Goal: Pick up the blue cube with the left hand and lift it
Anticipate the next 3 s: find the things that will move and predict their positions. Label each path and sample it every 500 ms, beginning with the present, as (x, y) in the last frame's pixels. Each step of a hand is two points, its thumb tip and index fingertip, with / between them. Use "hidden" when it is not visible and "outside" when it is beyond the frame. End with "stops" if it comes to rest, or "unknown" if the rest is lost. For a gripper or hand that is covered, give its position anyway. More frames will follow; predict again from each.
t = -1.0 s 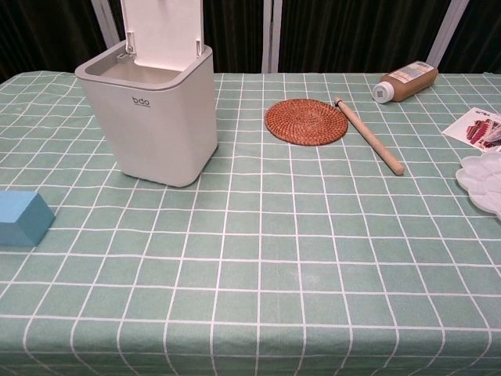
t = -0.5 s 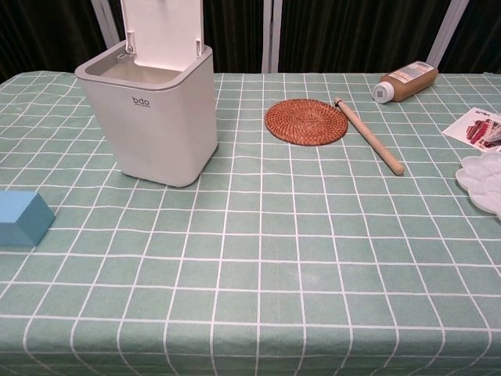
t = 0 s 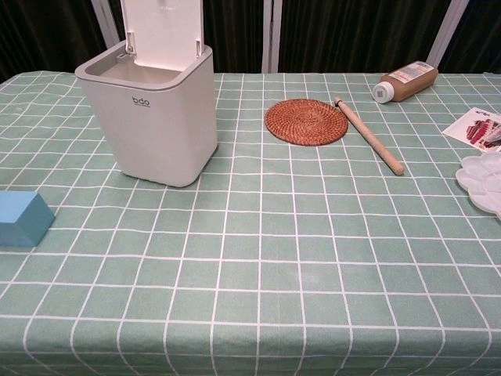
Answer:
blue cube: (21, 218) (21, 218) (21, 218) (11, 194) (16, 50) (92, 19) (142, 69)
left black hand: outside (0, 227)/(28, 172) (13, 232)/(37, 189) (6, 210)/(20, 170) outside (87, 11)/(99, 0) (120, 22)/(125, 0)

